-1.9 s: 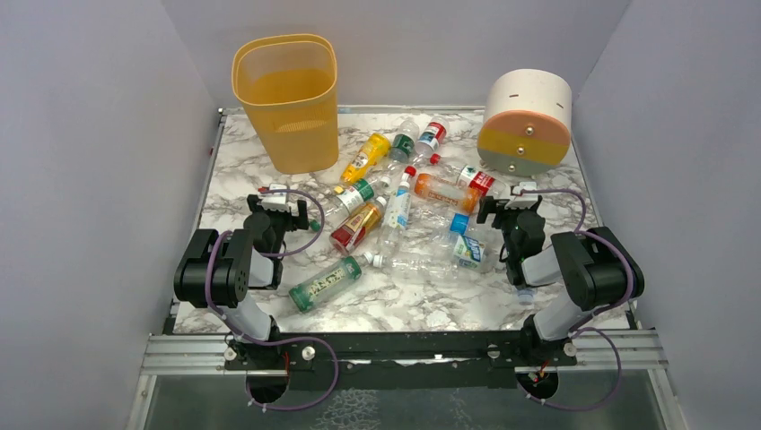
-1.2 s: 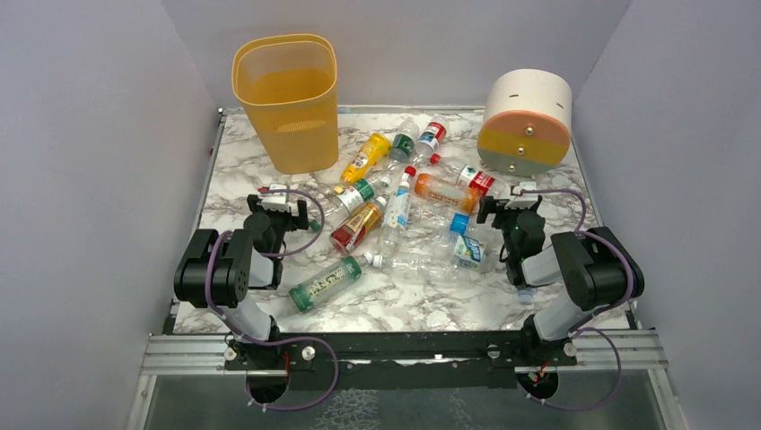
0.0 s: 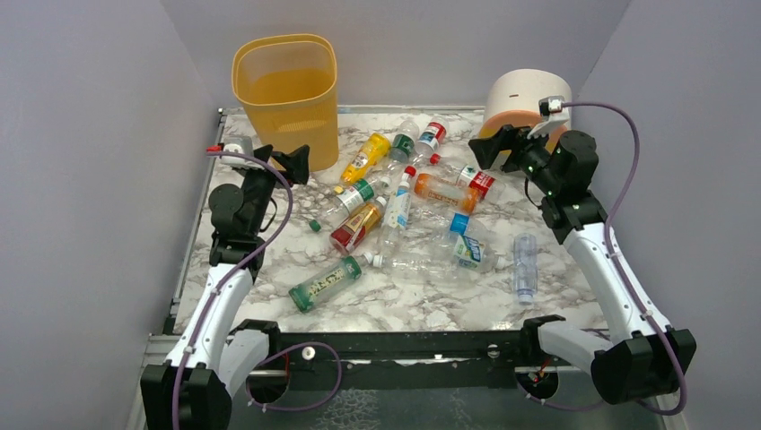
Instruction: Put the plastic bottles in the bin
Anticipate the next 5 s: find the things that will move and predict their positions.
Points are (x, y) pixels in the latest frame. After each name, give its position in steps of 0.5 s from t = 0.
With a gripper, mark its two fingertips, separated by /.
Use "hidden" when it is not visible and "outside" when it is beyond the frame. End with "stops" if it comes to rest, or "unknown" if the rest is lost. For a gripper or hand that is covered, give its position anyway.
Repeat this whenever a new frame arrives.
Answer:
amber bottle with red label: (359, 225) (359, 225) (359, 225) (359, 225) (359, 225) (359, 225) (359, 225) (359, 225) (360, 226) (362, 227) (366, 203)
left gripper: (307, 146)/(306, 181) (330, 125)/(316, 159) (347, 138)/(331, 168) (368, 164)/(387, 199) (372, 172)/(385, 208) (367, 171)/(364, 207) (373, 182)/(367, 218) (378, 199)/(368, 233) (382, 206)/(370, 239) (360, 217)/(372, 237) (359, 196)/(376, 213)
right gripper: (470, 141)/(483, 167) (475, 138)/(503, 120) (464, 153)/(499, 122) (453, 193)/(481, 158) (453, 195)/(478, 159) (452, 200)/(477, 164) (452, 201)/(476, 165) (451, 205)/(475, 168) stops

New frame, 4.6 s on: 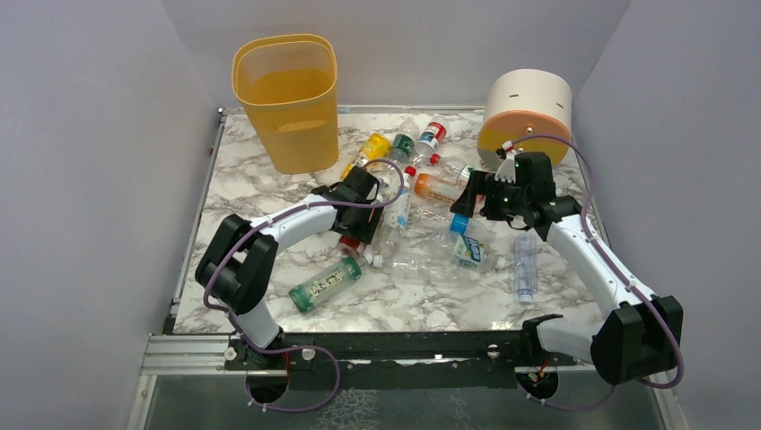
amber bottle with red label: (363, 227) (367, 194) (369, 157) (332, 78) (269, 64) (263, 72) (283, 119) hidden hidden hidden hidden
left gripper: (357, 219)/(372, 236) (360, 188)/(377, 204) (361, 153)/(380, 167) (321, 78)/(344, 86) (259, 68)/(284, 70) (253, 64)/(281, 73) (268, 53)/(286, 97) (277, 122)/(299, 161) (317, 175)/(341, 211) (368, 194)/(380, 230) (371, 189)/(375, 226)

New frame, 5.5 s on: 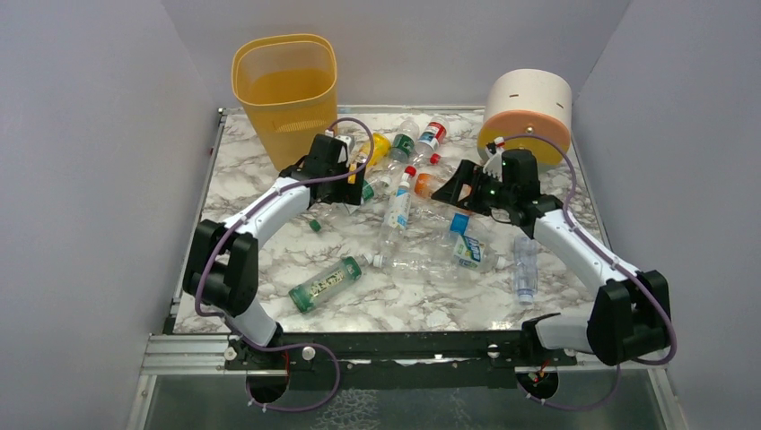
clear bottle with green cap: (351, 201) (354, 202) (363, 208) (364, 177) (363, 84) (323, 41) (285, 33) (308, 100) stops
left gripper: (360, 166)/(360, 203) (363, 180)/(359, 213) (358, 197)/(368, 217) (355, 172)/(371, 189) (348, 90)/(369, 105) (309, 49)/(334, 57) (273, 37)/(298, 44) (292, 32)/(313, 73) (285, 78)/(315, 114) (298, 160)/(330, 193) (328, 186)/(353, 222)
right gripper: (432, 197)/(464, 160) (437, 200)/(475, 167) (437, 205)/(474, 171) (436, 204)/(471, 169) (436, 204)/(471, 169) (435, 204)/(470, 169) (434, 206)/(470, 169) (434, 208)/(470, 171) (433, 210)/(468, 173) (431, 218)/(461, 181) (432, 222)/(462, 184)

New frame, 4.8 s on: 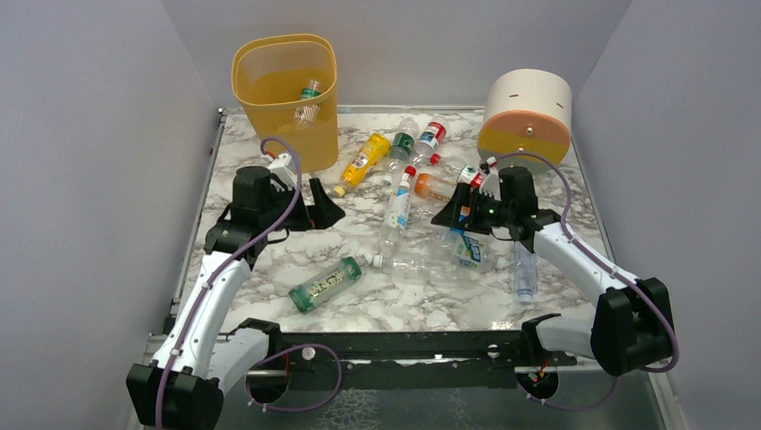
left gripper: (315, 179)/(344, 214) (350, 199)/(369, 237) (363, 207)/(379, 245) (369, 207)/(382, 246) (374, 201)/(385, 240) (363, 214)/(368, 255) (360, 229)/(358, 270) (361, 235)/(355, 278) (363, 238)/(353, 281) stops
right gripper: (430, 221)/(460, 183) (435, 225)/(465, 188) (435, 233)/(469, 196) (435, 218)/(466, 180) (438, 213)/(466, 176) (437, 219)/(464, 181) stops

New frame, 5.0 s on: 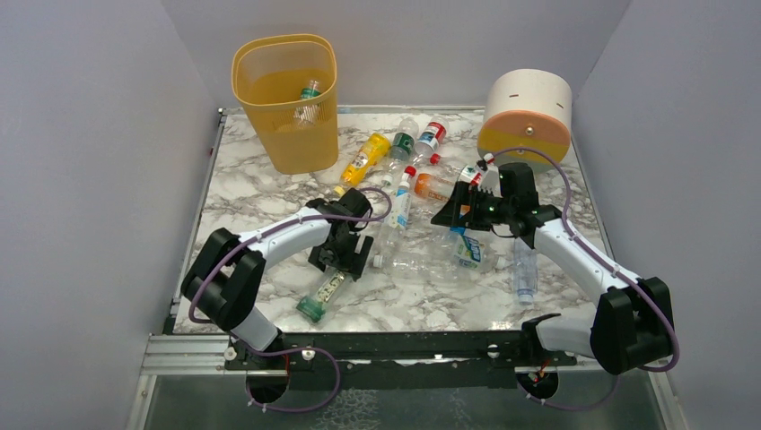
clear bottle with green cap: (308, 102) (308, 102) (308, 102) (308, 102) hidden (308, 102) (308, 102) (301, 115) (293, 122) stops
green tea bottle: (329, 286) (329, 285) (340, 252) (353, 203) (333, 98) (288, 60) (278, 81) (295, 94) (304, 97) stops
left gripper: (369, 238)/(357, 277) (337, 258)/(357, 268) (344, 224)/(367, 236) (354, 177)/(377, 187) (329, 74)/(356, 81) (277, 38)/(302, 43) (267, 23)/(288, 53) (264, 17)/(288, 57) (277, 64)/(314, 92) (370, 171)/(388, 207) (388, 183)/(397, 220)

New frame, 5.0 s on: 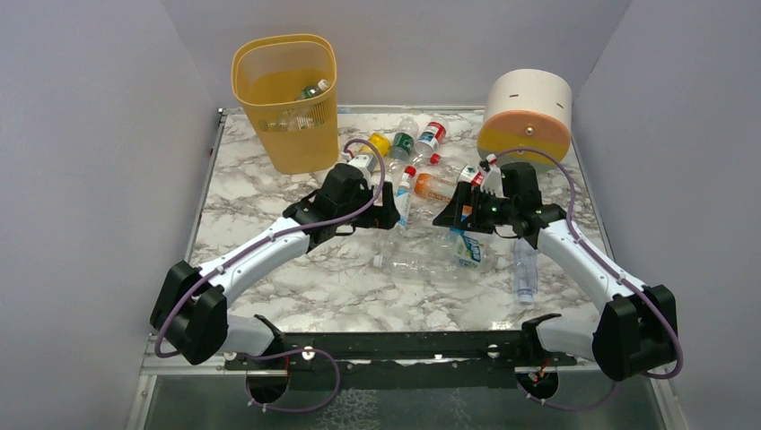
clear bottle with white and light blue label: (397, 214) (397, 214) (397, 214) (397, 214) (396, 212) (381, 169) (356, 99) (322, 32) (273, 21) (295, 93) hidden
left gripper: (388, 183)/(397, 220) (395, 189)/(400, 226) (396, 196)/(401, 229) (390, 213)/(406, 227) (386, 219)/(406, 226) (370, 183)/(392, 190) (346, 122)/(369, 129) (313, 62)/(338, 69) (267, 40)/(292, 50) (271, 28)/(293, 66) (341, 80)/(353, 120)

